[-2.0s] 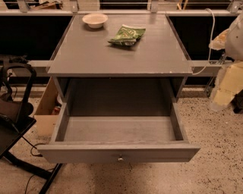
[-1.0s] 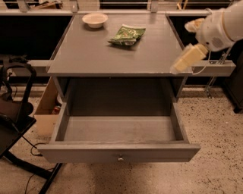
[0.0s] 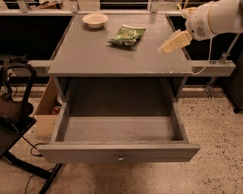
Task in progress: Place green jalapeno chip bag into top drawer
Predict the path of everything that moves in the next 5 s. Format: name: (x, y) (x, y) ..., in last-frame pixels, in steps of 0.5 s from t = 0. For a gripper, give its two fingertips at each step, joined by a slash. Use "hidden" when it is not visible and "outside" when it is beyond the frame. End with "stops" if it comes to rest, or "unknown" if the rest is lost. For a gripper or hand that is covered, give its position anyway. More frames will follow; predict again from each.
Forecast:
green jalapeno chip bag: (128, 36) (128, 36) (128, 36) (128, 36) (126, 36) (122, 36) (115, 38) (115, 37) (124, 34) (139, 30) (153, 25)
robot gripper with yellow fingers: (159, 52)/(181, 13) (140, 48)/(163, 14) (115, 44)/(138, 18) (105, 48)/(127, 24) (101, 52)/(122, 30) (102, 52)/(119, 36) (105, 47)/(111, 41) (105, 46)/(111, 40) (117, 42)/(123, 35) (134, 37)/(140, 28) (151, 31)/(158, 20)

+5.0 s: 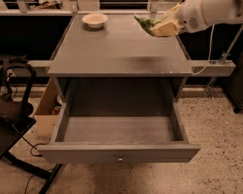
green jalapeno chip bag: (153, 25) (171, 39) (187, 45) (181, 49) (162, 76) (138, 109) (126, 115) (122, 113) (122, 113) (122, 113) (127, 124)
robot gripper with yellow fingers: (151, 31)/(158, 20) (173, 45)/(180, 33) (191, 52)/(198, 38) (184, 55)/(192, 42) (166, 84)/(172, 71) (144, 119)/(147, 106) (132, 123)/(134, 111) (126, 120)/(129, 109) (125, 119)/(128, 109) (124, 118)/(127, 108) (124, 122)/(126, 105)

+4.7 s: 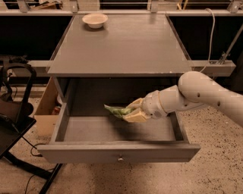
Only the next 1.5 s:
green jalapeno chip bag: (121, 113) (128, 124) stops
robot gripper with yellow fingers: (123, 118)/(126, 108) (125, 128)/(129, 100) (128, 134)/(132, 93) (130, 133)/(133, 91)

